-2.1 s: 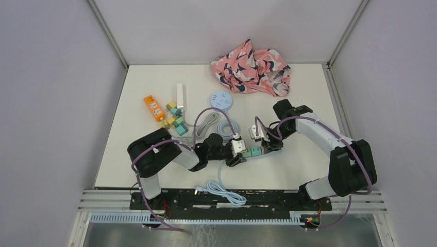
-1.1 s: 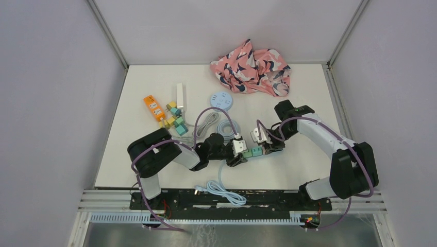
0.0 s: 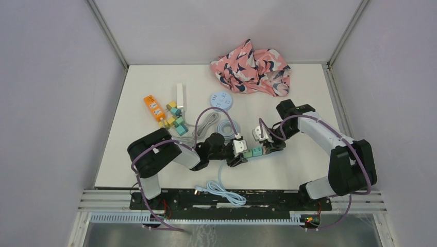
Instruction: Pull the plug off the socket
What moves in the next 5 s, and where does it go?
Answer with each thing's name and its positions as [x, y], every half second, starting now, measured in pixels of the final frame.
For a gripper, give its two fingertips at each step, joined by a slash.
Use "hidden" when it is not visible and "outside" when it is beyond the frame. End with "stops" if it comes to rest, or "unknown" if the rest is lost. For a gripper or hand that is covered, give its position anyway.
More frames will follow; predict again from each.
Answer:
robot's left gripper: [245, 151]/[247, 160] [245, 150]/[247, 159] [245, 151]/[247, 160] [245, 150]/[247, 159] [244, 151]/[246, 160] [243, 152]/[245, 161] [244, 153]/[245, 161] [244, 150]/[246, 159] [242, 152]/[244, 160] [242, 151]/[244, 159] [234, 140]/[241, 154]

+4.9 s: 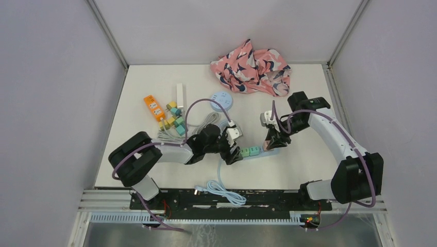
pink plug: [267, 145] [260, 142] [257, 137] [255, 134] [255, 133] [255, 133] hidden hidden hidden hidden hidden
robot's left gripper: [237, 144]/[243, 158] [231, 129]/[240, 145] [233, 128]/[243, 142] [235, 129]/[245, 141] [237, 129]/[249, 139] [240, 131]/[255, 142] [248, 126]/[263, 135] [250, 126]/[260, 131] [246, 128]/[254, 132] [192, 121]/[199, 120] [181, 124]/[188, 121]
robot's right gripper: [266, 148]/[265, 142] [259, 141]/[259, 137] [254, 133]/[255, 131] [254, 129]/[255, 128] [255, 128]/[255, 127] [254, 127]/[255, 126] [253, 126]/[255, 126] [253, 125]/[255, 125] [253, 126]/[258, 125] stops

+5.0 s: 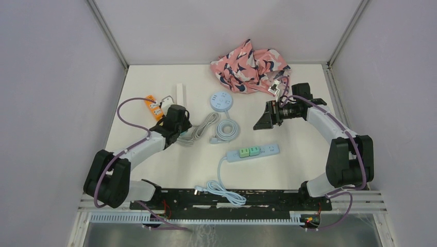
robot's left gripper: [181, 125]/[188, 121] [175, 128]/[189, 119] [176, 127]/[192, 118] [185, 122]/[200, 114] [205, 121]/[216, 119] [228, 128]/[235, 139] [222, 132]/[230, 146] [231, 140]/[237, 156] [236, 145]/[241, 163] [244, 145]/[247, 155] [247, 150]/[248, 155]
robot's right gripper: [254, 127]/[260, 124] [254, 127]/[260, 124] [254, 127]/[260, 125] [254, 127]/[260, 125] [254, 128]/[260, 125] [260, 135]/[264, 121] [260, 149]/[259, 131] [260, 155]/[257, 141] [255, 153]/[253, 148] stops

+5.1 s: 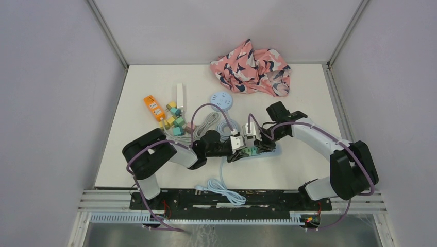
teal plug: [255, 150] [257, 150] [258, 149] [258, 149] [257, 150] [258, 150] [258, 148] [257, 144] [253, 139] [250, 135] hidden
robot's left gripper: [248, 150]/[249, 154] [248, 150]/[249, 155] [249, 149]/[249, 154] [249, 148]/[250, 152] [248, 148]/[249, 152] [249, 148]/[250, 153] [248, 148]/[249, 152] [237, 144]/[242, 156] [225, 126]/[235, 138] [230, 124]/[241, 130] [238, 126]/[255, 131]
robot's right gripper: [256, 152]/[255, 147] [256, 152]/[255, 148] [257, 153]/[255, 149] [258, 152]/[257, 147] [256, 151]/[256, 146] [257, 154]/[255, 149] [257, 147]/[257, 142] [258, 145]/[257, 141] [253, 131]/[254, 129] stops

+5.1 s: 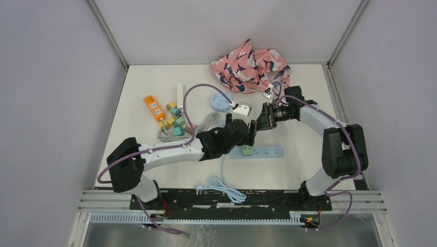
robot's left gripper: [240, 128]/[255, 132] [244, 130]/[257, 134] [248, 132]/[256, 136] [231, 127]/[239, 130] [197, 121]/[205, 121] [182, 122]/[190, 119] [177, 125]/[189, 120] [177, 125]/[194, 119] [193, 123]/[210, 120] [218, 125]/[228, 130] [227, 134]/[235, 147]
robot's right gripper: [251, 129]/[252, 129] [251, 129]/[252, 129] [251, 129]/[252, 129] [251, 129]/[253, 130] [251, 129]/[253, 130] [251, 129]/[253, 130] [251, 129]/[253, 130] [251, 129]/[253, 130] [251, 129]/[254, 129] [252, 128]/[254, 127] [254, 143]/[255, 132]

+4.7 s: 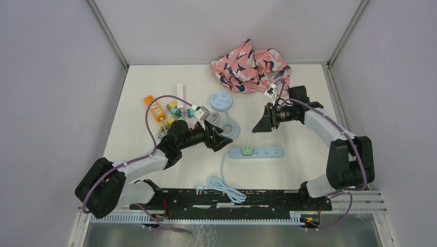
light blue power strip: [257, 153] [257, 153] [257, 153] [257, 153] [258, 153] [259, 152] [259, 152] [261, 150] [263, 148] [264, 147] [262, 143]
green plug: [247, 150] [247, 150] [247, 150] [247, 150] [248, 151] [250, 152] [251, 152] [251, 150] [252, 147] [254, 144] [258, 147]
robot's left gripper: [223, 131]/[232, 140] [226, 133]/[235, 146] [223, 137]/[232, 150] [230, 146]/[236, 162] [235, 148]/[240, 164] [238, 145]/[243, 161] [244, 151]/[246, 159] [247, 151]/[249, 159] [248, 149]/[249, 158] [247, 147]/[249, 156] [242, 146]/[245, 153]
robot's right gripper: [252, 130]/[254, 128] [254, 152]/[252, 138] [249, 157]/[247, 145] [248, 154]/[247, 149] [249, 155]/[247, 150] [251, 157]/[249, 152] [252, 156]/[250, 151] [252, 154]/[251, 148] [253, 154]/[251, 149] [252, 148]/[251, 143] [257, 153]/[254, 148]

